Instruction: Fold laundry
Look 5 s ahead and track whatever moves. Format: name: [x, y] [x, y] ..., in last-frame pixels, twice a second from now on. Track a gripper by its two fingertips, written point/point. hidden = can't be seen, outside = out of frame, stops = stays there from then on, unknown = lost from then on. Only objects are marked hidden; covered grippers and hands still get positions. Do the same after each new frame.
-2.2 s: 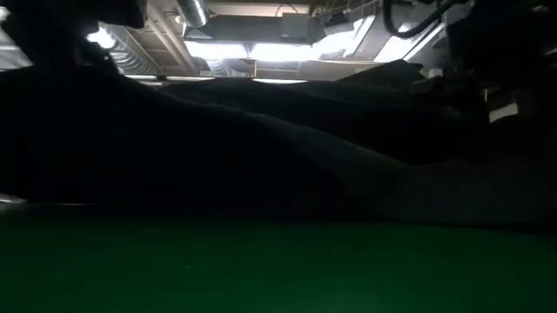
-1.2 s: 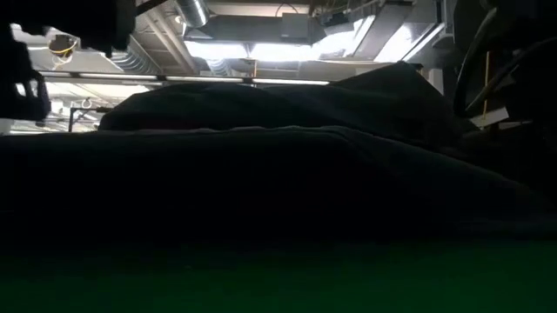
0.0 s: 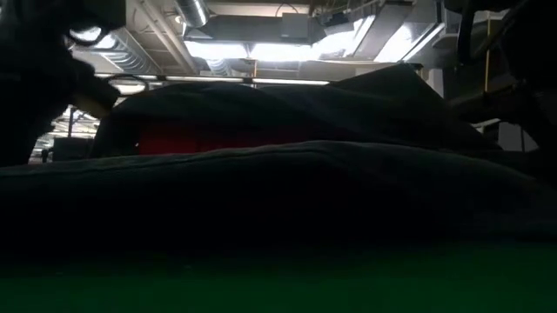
left gripper: [0, 191]/[26, 170] [9, 198]/[37, 181] [31, 200]/[50, 185] [52, 196]/[63, 190] [20, 193]/[30, 187] [0, 191]/[10, 186] stops
right gripper: [547, 177]/[555, 173] [547, 177]/[555, 173] [547, 177]/[555, 173] [547, 177]/[555, 173] [547, 177]/[555, 173] [547, 177]/[555, 173] [547, 177]/[555, 173] [546, 176]/[555, 172] [544, 173]/[555, 169] [542, 170]/[554, 166] [538, 167]/[550, 163]

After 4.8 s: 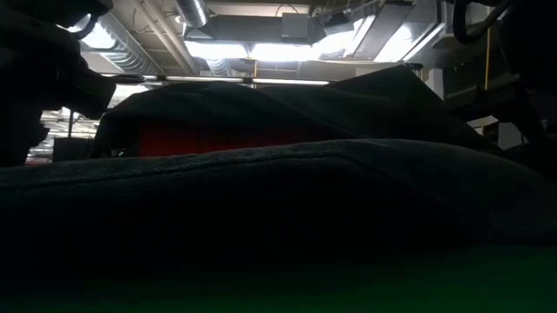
dark blue jeans: [278, 183] [278, 183] [278, 183] [278, 183] [275, 181] [270, 169] [268, 171] [271, 167] [281, 154] [331, 154] [357, 155]
left gripper: [0, 196]/[13, 190] [0, 193]/[5, 188] [0, 191]/[0, 187] outside outside outside outside [16, 24]/[26, 21] outside [413, 4]/[422, 0] [461, 50]/[466, 43]
right gripper: [541, 169]/[554, 164] [534, 165]/[546, 162] [524, 163]/[536, 159] [514, 161]/[526, 158] [509, 161]/[521, 158] [501, 161]/[513, 158] [496, 155]/[509, 153] [489, 141]/[511, 140] [480, 115]/[524, 113] [487, 94]/[519, 85] [481, 87]/[513, 82]

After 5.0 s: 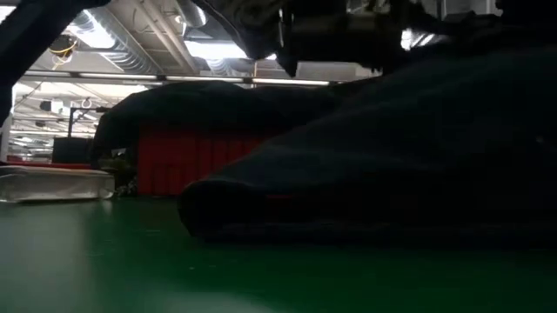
dark blue jeans: [357, 155] [360, 162] [362, 169] [362, 169] [362, 169] [362, 169] [360, 169] [342, 172] [298, 177] stops
left gripper: [461, 50]/[466, 43] [466, 77]/[473, 60] [466, 94]/[474, 71] [452, 79]/[458, 63] [427, 65]/[432, 61] [349, 83]/[360, 79] [249, 144]/[268, 142] [182, 190]/[195, 188] [66, 187]/[77, 184] [12, 175]/[21, 172] [111, 172]/[124, 169]

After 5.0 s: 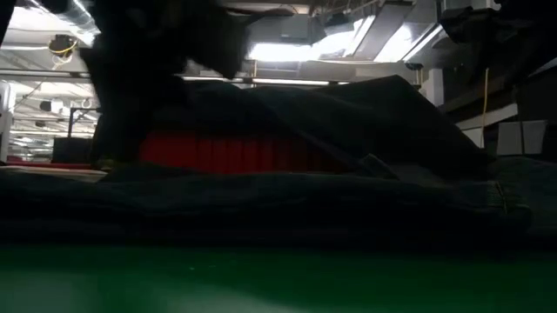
dark blue jeans: [298, 177] [294, 177] [289, 190] [285, 202] [283, 207] [283, 207] [272, 210] stops
left gripper: [111, 172]/[124, 169] [68, 217]/[82, 216] [40, 181]/[48, 178] [11, 145]/[14, 141] [30, 148]/[36, 145] [80, 178]/[96, 176] [135, 179]/[153, 178] [199, 170]/[218, 169] [265, 160]/[286, 159] [299, 164]/[332, 159] [302, 166]/[339, 159]
right gripper: [472, 89]/[507, 83] [472, 89]/[507, 83] [473, 90]/[508, 84] [475, 92]/[509, 85] [481, 119]/[522, 115] [491, 163]/[542, 164] [462, 189]/[501, 189] [461, 187]/[503, 187] [470, 180]/[520, 180] [454, 135]/[503, 132] [435, 101]/[476, 101]

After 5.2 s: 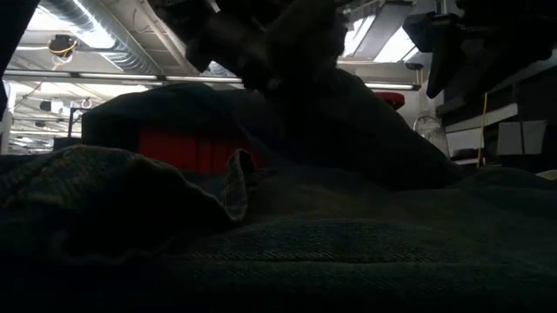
dark blue jeans: [270, 211] [271, 209] [273, 206] [274, 204] [274, 204] [274, 204] [274, 204] [274, 204] [274, 204] [274, 199] [274, 194]
left gripper: [300, 163]/[335, 157] [300, 181]/[328, 176] [300, 199]/[321, 195] [300, 212]/[316, 208] [301, 205]/[320, 200] [308, 204]/[325, 199] [308, 204]/[325, 199] [308, 204]/[325, 199] [307, 205]/[323, 200] [289, 209]/[305, 206] [287, 200]/[304, 197]

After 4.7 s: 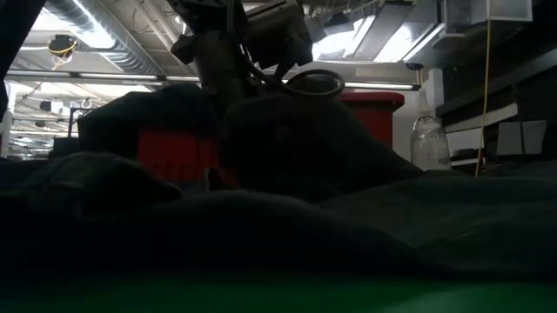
left gripper: [280, 211]/[296, 209] [292, 192]/[309, 188] [321, 187]/[335, 185] [324, 186]/[337, 183] [324, 186]/[337, 183] [324, 184]/[337, 182] [324, 183]/[337, 180] [315, 174]/[328, 172] [292, 160]/[305, 158] stops
right gripper: outside outside [550, 175]/[555, 173] [539, 177]/[555, 174] [534, 167]/[555, 165] outside outside outside outside [537, 152]/[555, 148] outside

